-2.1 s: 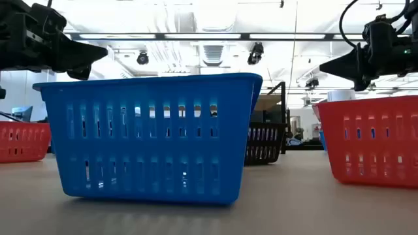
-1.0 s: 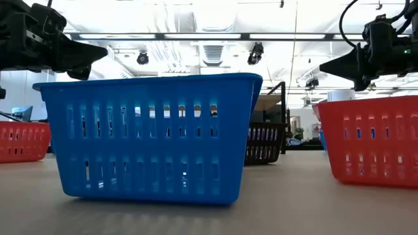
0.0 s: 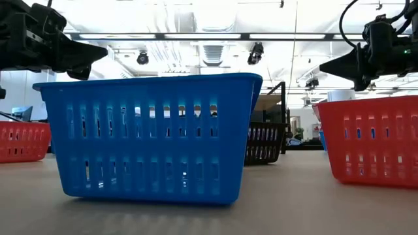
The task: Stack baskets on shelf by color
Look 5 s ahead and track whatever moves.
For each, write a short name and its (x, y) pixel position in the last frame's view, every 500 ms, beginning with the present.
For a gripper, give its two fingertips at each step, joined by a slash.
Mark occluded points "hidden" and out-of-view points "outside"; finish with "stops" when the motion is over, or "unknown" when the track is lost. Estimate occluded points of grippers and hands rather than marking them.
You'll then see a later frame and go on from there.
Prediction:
red plastic basket: (387, 140) (387, 140) (387, 140) (387, 140) (387, 140) (381, 141) (338, 118) (272, 77) (255, 79) (259, 85) (259, 85)
robot's right gripper: (316, 89)/(316, 89) (315, 83)/(315, 83) (319, 47)/(319, 47) (323, 15)/(319, 29) (401, 42)/(370, 69) (393, 174)/(369, 161) (357, 104)/(357, 104) (248, 49)/(248, 49) (251, 85)/(251, 85) (257, 87)/(257, 86) (271, 54)/(270, 56)

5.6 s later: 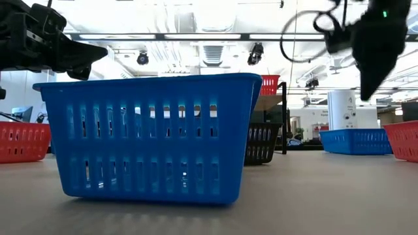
blue plastic basket: (357, 142) (357, 142) (357, 141) (360, 130) (320, 61) (276, 57) (235, 73) (210, 83) hidden hidden hidden
robot's left gripper: (105, 59)/(105, 59) (105, 59)/(105, 59) (105, 59)/(105, 59) (105, 59)/(105, 59) (105, 59)/(105, 59) (105, 59)/(105, 59) (105, 59)/(105, 59) (105, 59)/(105, 59) (105, 59)/(105, 59) (105, 59)/(105, 59) (103, 40)/(103, 40)
robot's right gripper: (358, 118)/(360, 119) (352, 138)/(354, 132) (360, 153)/(360, 148) (350, 142)/(350, 142) (317, 52)/(317, 52) (203, 20)/(203, 20) (209, 78)/(209, 78) (211, 81)/(212, 80) (209, 34)/(209, 37) (256, 50)/(255, 54) (281, 66)/(280, 72)

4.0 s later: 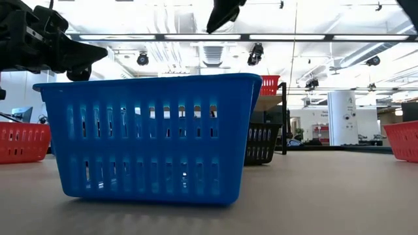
black plastic basket: hidden hidden hidden hidden hidden hidden hidden hidden (159, 69) (161, 82) (165, 87)
robot's left gripper: (105, 59)/(105, 59) (105, 59)/(105, 59) (103, 40)/(103, 40) (117, 71)/(117, 71) (81, 92)/(62, 92) (98, 133)/(77, 136) (74, 130)/(74, 130) (145, 12)/(145, 12) (155, 73)/(155, 73) (158, 82)/(158, 82) (171, 75)/(171, 76)
robot's right gripper: (209, 34)/(209, 37) (256, 50)/(255, 54) (281, 66)/(280, 72) (341, 125)/(331, 121) (337, 137)/(330, 134) (327, 126)/(323, 124) (325, 123)/(322, 121) (309, 99)/(307, 98) (288, 65)/(286, 65) (290, 76)/(289, 76) (290, 81)/(289, 80)

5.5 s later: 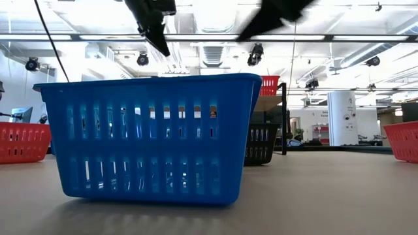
red plastic basket: (260, 86) (260, 86) (260, 86) (260, 86) (260, 86) (260, 86) (253, 86) (248, 85) stops
robot's left gripper: (166, 55)/(167, 55) (145, 68)/(147, 70) (147, 84)/(149, 87) (157, 79)/(160, 82) (142, 75)/(145, 77) (148, 90)/(150, 93) (155, 87)/(157, 89) (157, 78)/(159, 80) (145, 85)/(147, 87) (150, 87)/(153, 88) (149, 73)/(152, 74)
robot's right gripper: (228, 47)/(230, 47) (212, 65)/(213, 65) (201, 86)/(201, 86) (194, 83)/(194, 83) (236, 67)/(237, 67) (249, 81)/(249, 81) (233, 92)/(233, 92) (232, 84)/(232, 84) (235, 88)/(235, 88) (229, 84)/(229, 84) (237, 64)/(237, 64)

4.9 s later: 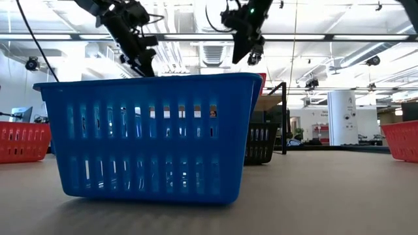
red plastic basket: (410, 141) (410, 141) (410, 141) (410, 141) (410, 141) (410, 141) (410, 141) (410, 141) (410, 141) (410, 141) (402, 128)
robot's left gripper: (150, 77)/(153, 78) (150, 80)/(153, 80) (162, 82)/(165, 82) (170, 76)/(173, 76) (174, 93)/(174, 94) (186, 84)/(186, 84) (184, 57)/(184, 57) (158, 15)/(157, 15) (143, 27)/(143, 27) (156, 41)/(156, 41) (159, 40)/(159, 40)
robot's right gripper: (234, 67)/(234, 67) (257, 76)/(257, 76) (262, 83)/(262, 83) (263, 78)/(263, 78) (265, 64)/(265, 64) (267, 74)/(267, 74) (271, 67)/(271, 67) (314, 67)/(314, 67) outside outside outside

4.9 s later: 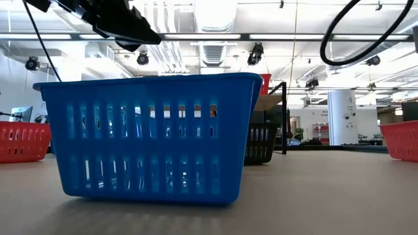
red plastic basket: (409, 141) (375, 77) (319, 74) (264, 72) (252, 76) (252, 82) stops
blue plastic basket: (150, 138) (150, 138) (150, 138) (150, 138) (150, 138) (150, 138) (150, 138) (150, 138) (150, 138) (180, 117) (210, 96)
robot's left gripper: (159, 40)/(159, 40) (156, 48)/(156, 47) (156, 60)/(156, 60) (158, 60)/(157, 60) (158, 59)/(158, 59) (152, 49)/(151, 49) (100, 66)/(100, 66) outside (104, 43)/(62, 21) (149, 95)/(110, 103) (148, 124)/(143, 125)
robot's right gripper: outside (371, 72)/(371, 72) (235, 33)/(235, 33) (243, 68)/(243, 68) (246, 64)/(247, 64) (248, 60)/(248, 61) (256, 83)/(255, 83) (249, 117)/(249, 116) (278, 92)/(278, 92) (284, 92)/(284, 93) (299, 79)/(298, 79)

